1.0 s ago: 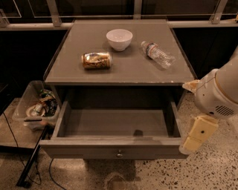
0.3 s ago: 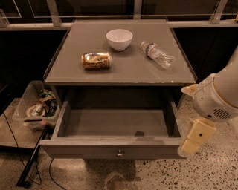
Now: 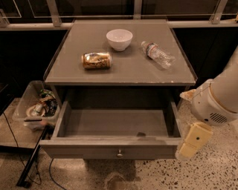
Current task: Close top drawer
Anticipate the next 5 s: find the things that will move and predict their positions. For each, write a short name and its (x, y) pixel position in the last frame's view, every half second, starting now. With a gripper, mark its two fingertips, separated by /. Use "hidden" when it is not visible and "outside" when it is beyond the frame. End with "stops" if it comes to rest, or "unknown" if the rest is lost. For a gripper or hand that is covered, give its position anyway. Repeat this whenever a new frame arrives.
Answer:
robot gripper with yellow fingers: (180, 95)/(180, 157) (172, 114)/(168, 150) (167, 122)/(164, 137) (163, 125)/(161, 130) (158, 133)/(157, 137) (151, 151)/(150, 155) (144, 158)/(143, 163) (138, 158)/(138, 163) (138, 154)/(137, 158) (139, 154)/(138, 158) (139, 152)/(136, 163)

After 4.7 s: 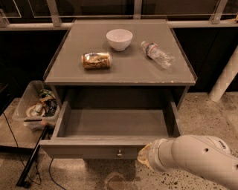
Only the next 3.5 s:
grey top drawer: (119, 123) (119, 123) (119, 114) (119, 105) (119, 101) (119, 99) (120, 97) (120, 95)
robot gripper with yellow fingers: (138, 154)/(138, 158) (140, 150)/(136, 165) (142, 136)/(136, 163) (145, 124)/(139, 152) (145, 123)/(144, 128) (145, 122)/(143, 132) (148, 115)/(143, 142) (150, 111)/(144, 147)

